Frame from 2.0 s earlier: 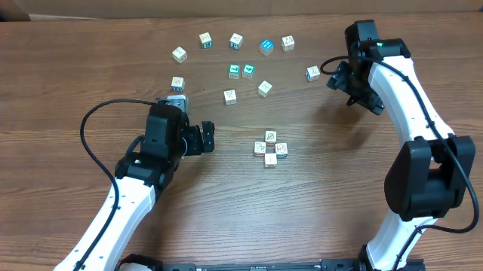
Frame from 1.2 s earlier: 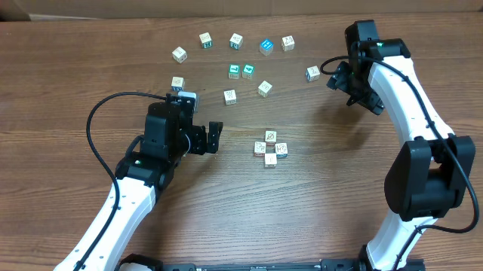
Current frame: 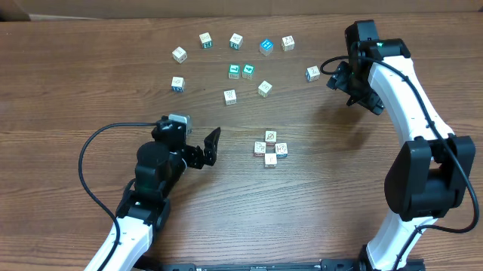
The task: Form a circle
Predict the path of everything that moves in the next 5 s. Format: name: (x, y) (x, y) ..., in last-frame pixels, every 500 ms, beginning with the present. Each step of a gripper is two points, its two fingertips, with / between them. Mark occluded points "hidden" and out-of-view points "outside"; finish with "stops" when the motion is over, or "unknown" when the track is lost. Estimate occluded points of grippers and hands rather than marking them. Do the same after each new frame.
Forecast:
robot's left gripper: (182, 121)/(217, 129) (183, 120)/(218, 129) (179, 124)/(215, 135) (175, 138)/(210, 150) (172, 148)/(208, 159) (165, 158)/(201, 167) (160, 159)/(197, 168) (155, 158)/(192, 165) stops

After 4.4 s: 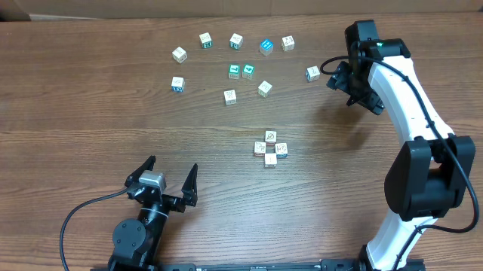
robot's right gripper: (341, 87)/(372, 106) (341, 87)/(372, 106) (341, 87)/(372, 106) (341, 87)/(372, 106) (341, 87)/(372, 105) (356, 65)/(390, 89) (374, 53)/(410, 82) (374, 60)/(410, 89) (359, 93)/(392, 118) (346, 109)/(380, 128) (327, 109)/(362, 117)

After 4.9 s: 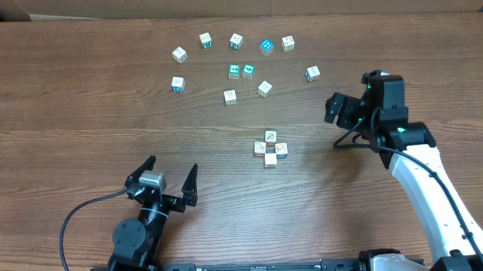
robot's right gripper: (329, 105)/(365, 113) (321, 118)/(354, 123) (315, 126)/(346, 129) (312, 130)/(343, 132) (309, 137)/(339, 137) (308, 140)/(338, 138) (310, 145)/(339, 143) (314, 151)/(344, 146) (317, 159)/(348, 152) (320, 162)/(353, 155) (325, 161)/(360, 152)

